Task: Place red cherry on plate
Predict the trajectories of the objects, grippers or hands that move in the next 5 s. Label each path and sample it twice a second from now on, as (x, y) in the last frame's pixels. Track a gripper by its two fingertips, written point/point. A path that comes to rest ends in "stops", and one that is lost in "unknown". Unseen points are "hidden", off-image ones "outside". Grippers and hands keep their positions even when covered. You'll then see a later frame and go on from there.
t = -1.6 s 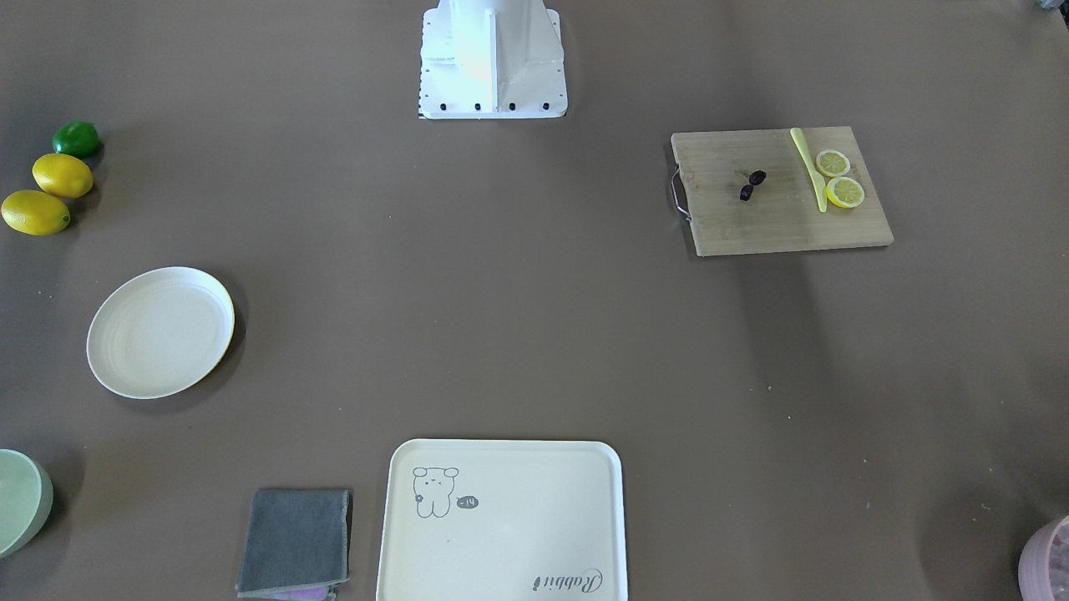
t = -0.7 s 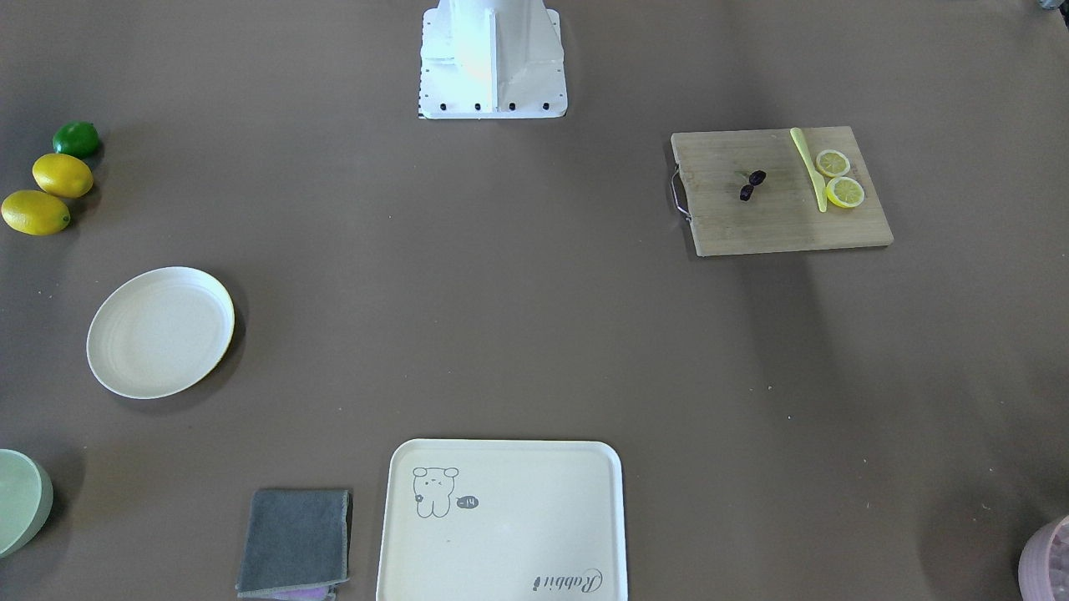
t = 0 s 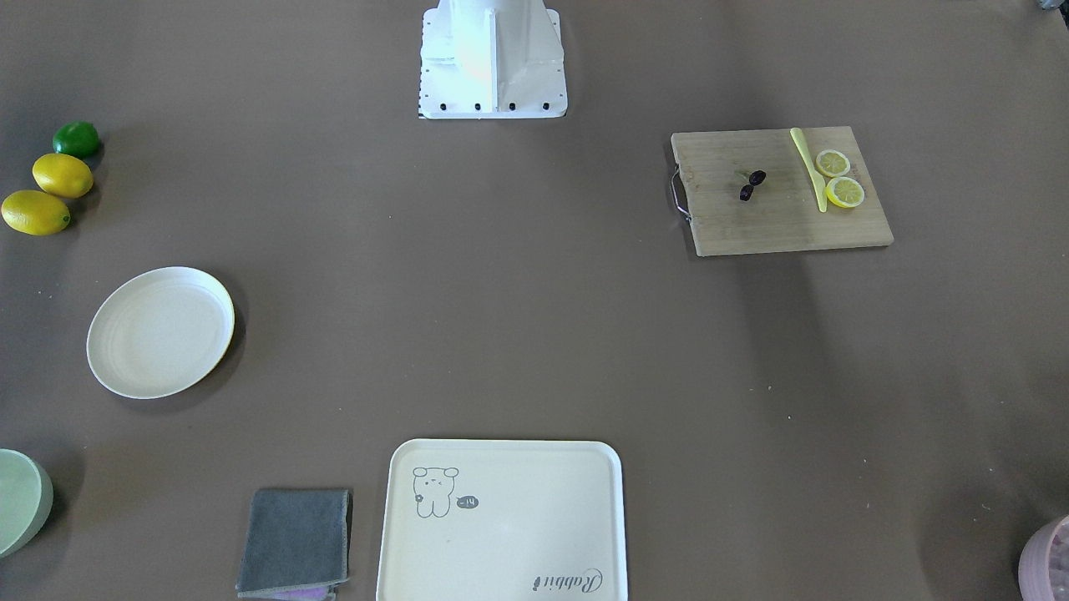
round white plate: (160, 332) (160, 332) (160, 332) (160, 332) (160, 332) (160, 332) (160, 332) (160, 332) (160, 332) (160, 332) (203, 319)
robot's left gripper: outside outside outside outside outside outside/(1061, 196) outside/(1053, 197) stops
robot's right gripper: outside outside outside outside outside outside outside (77, 319)/(18, 341) (111, 326)/(64, 346) (115, 328)/(83, 342) (110, 334)/(105, 336)

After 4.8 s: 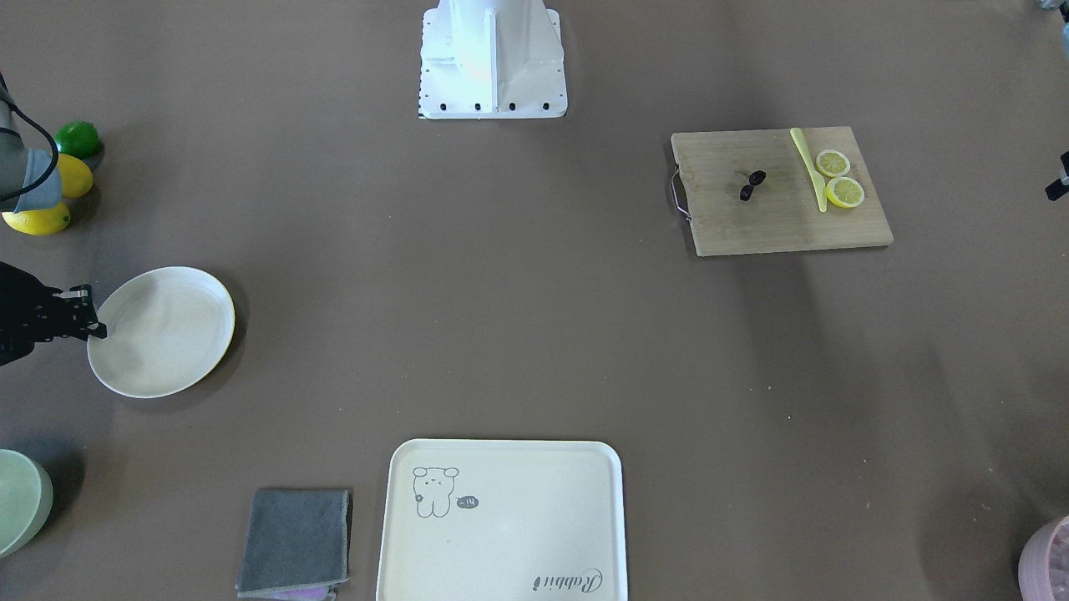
round white plate: (160, 332) (266, 298) (372, 264) (454, 238) (466, 236) (478, 234) (488, 232) stops
dark red cherry pair: (752, 185) (752, 185) (752, 185) (752, 185) (752, 185) (752, 185) (746, 186) (723, 191) (701, 195) (660, 203) (555, 224)
robot's left gripper: outside/(1048, 197) outside/(1031, 204) (971, 236)/(918, 222) (871, 204)/(824, 196) (799, 191)/(755, 185) (779, 190)/(742, 185) (766, 187)/(745, 184) (755, 186)/(749, 185) (726, 191)/(720, 190) (605, 206)/(599, 205) (495, 235)/(489, 235)
robot's right gripper: (110, 332)/(95, 338) (146, 330)/(143, 331) (302, 276)/(299, 277) (406, 239)/(403, 240) (428, 228)/(425, 229) (447, 222)/(413, 229) (453, 214)/(403, 225) (449, 221)/(399, 230) (426, 232)/(376, 241) (307, 261)/(254, 272) (169, 258)/(113, 274)

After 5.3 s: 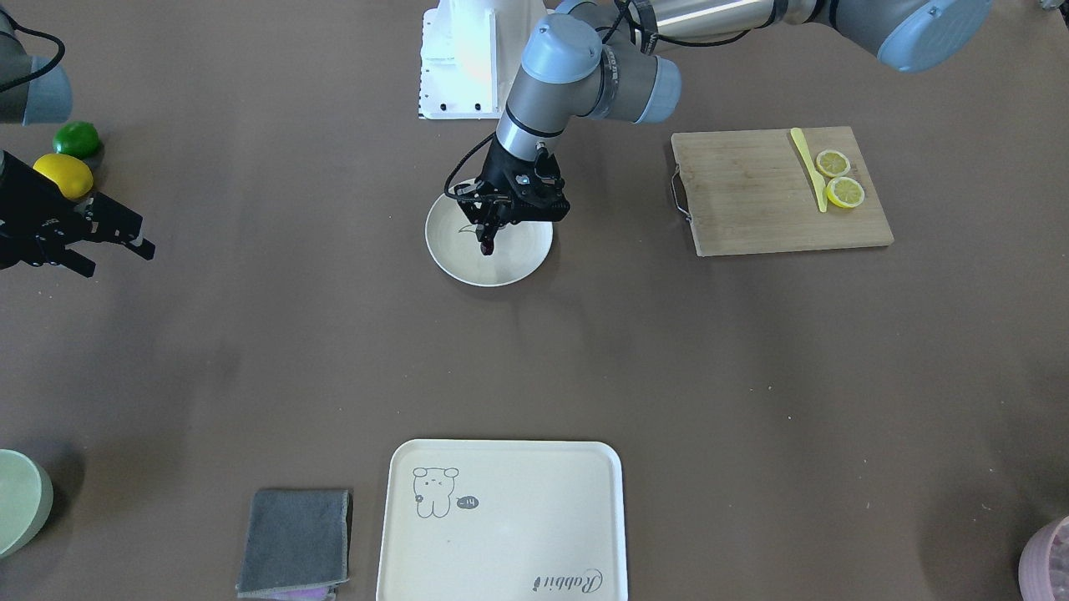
robot's left gripper: (491, 235)/(472, 234) (559, 233)/(505, 231) (772, 274)/(712, 261) (1031, 303)/(968, 279) outside/(1049, 259) outside outside outside outside stops
robot's right gripper: (141, 252)/(85, 269) (116, 254)/(59, 272) (69, 263)/(8, 282) outside outside outside outside outside stops

